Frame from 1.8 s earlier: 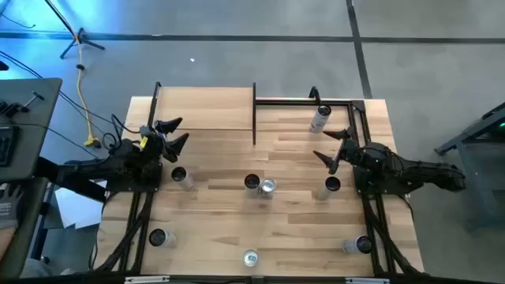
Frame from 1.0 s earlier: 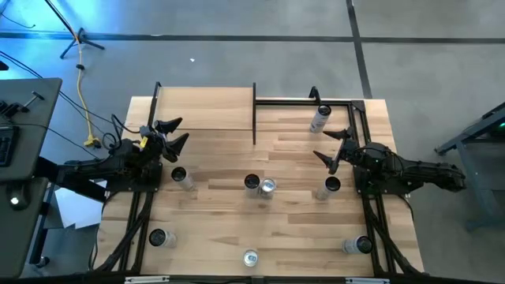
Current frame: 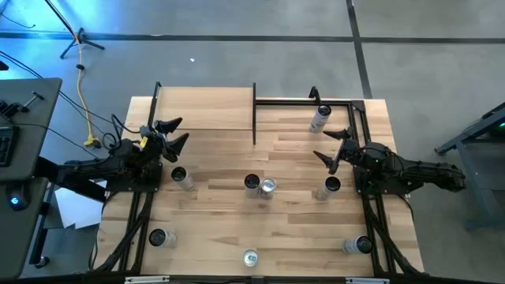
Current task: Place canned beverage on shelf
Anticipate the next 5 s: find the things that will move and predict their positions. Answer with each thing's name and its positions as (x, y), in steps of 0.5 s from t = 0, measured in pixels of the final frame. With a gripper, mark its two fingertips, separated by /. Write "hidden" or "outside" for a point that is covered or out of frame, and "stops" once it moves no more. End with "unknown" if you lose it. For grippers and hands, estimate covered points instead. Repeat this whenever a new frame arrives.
robot's right gripper: (314, 151)/(322, 132) (314, 151)/(322, 132) (314, 151)/(322, 132) (314, 151)/(322, 132) (314, 151)/(322, 132) (314, 151)/(322, 132) (314, 151)/(322, 132) (316, 144)/(323, 132) (322, 132)/(328, 126) (325, 128)/(335, 122) (311, 126)/(328, 121)

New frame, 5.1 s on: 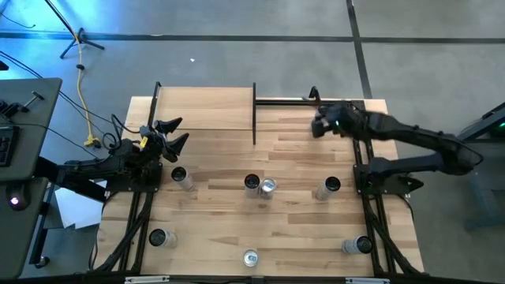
white can with black lid: (320, 118) (320, 118) (320, 118) (321, 119) (322, 121) (317, 119) (285, 108) (254, 115) (266, 121) (262, 132) (248, 146)
robot's right gripper: (312, 122)/(331, 117) (317, 114)/(336, 109) (315, 113)/(333, 109) (314, 115)/(331, 110) (317, 115)/(327, 111) (312, 114)/(322, 111) (288, 103)/(298, 98) (257, 111)/(266, 104) (258, 109)/(267, 102) (266, 126)/(276, 118) (247, 146)/(254, 136)

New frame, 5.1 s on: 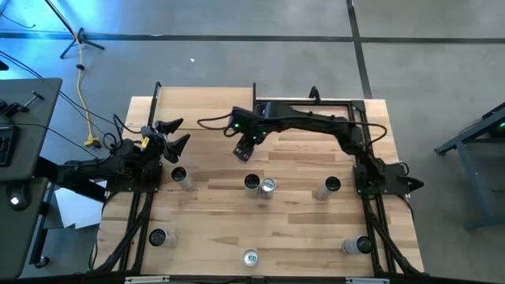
robot's right gripper: (242, 148)/(249, 138) (238, 150)/(244, 140) (239, 151)/(245, 140) (238, 156)/(244, 144) (238, 157)/(245, 145) (242, 156)/(250, 143) (263, 160)/(271, 146) (303, 160)/(314, 146) (318, 164)/(332, 155) (321, 185)/(333, 175) (322, 194)/(335, 185)

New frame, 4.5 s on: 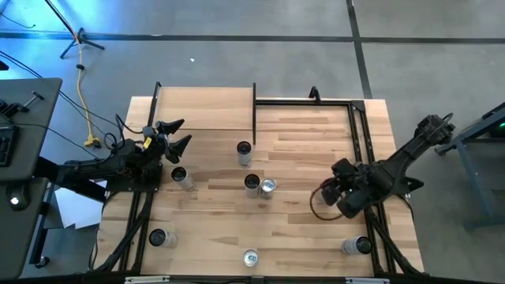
silver can with black lid: (328, 188) (327, 191) (326, 195) (318, 191) (304, 175) (279, 165) (271, 164) (264, 162) stops
robot's right gripper: (321, 185)/(333, 175) (322, 194)/(335, 185) (319, 198)/(333, 189) (312, 190)/(322, 182) (296, 172)/(307, 163) (267, 163)/(276, 152) (256, 157)/(264, 147) (254, 160)/(262, 150) (254, 162)/(262, 151) (253, 161)/(264, 149) (265, 160)/(278, 145)

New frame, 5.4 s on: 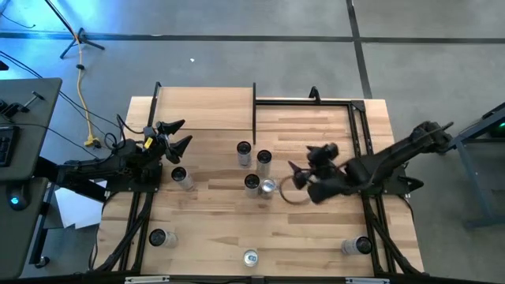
robot's right gripper: (290, 162)/(306, 148) (311, 165)/(326, 151) (311, 162)/(325, 153) (298, 163)/(309, 148) (300, 159)/(304, 140) (313, 158)/(317, 139) (315, 156)/(319, 138) stops

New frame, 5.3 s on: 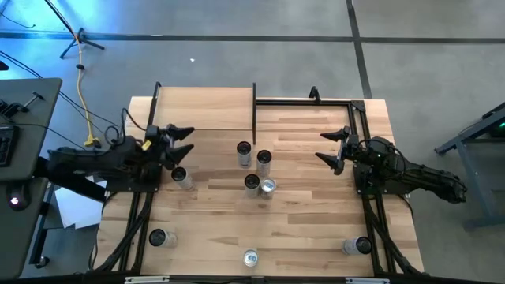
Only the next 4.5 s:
robot's left gripper: (195, 129)/(194, 145) (194, 121)/(208, 133) (200, 130)/(213, 146) (189, 155)/(202, 172) (175, 157)/(190, 174) (170, 166)/(186, 181) (174, 171)/(190, 186) (176, 167)/(189, 179) (175, 174)/(182, 182) (185, 174)/(188, 185)

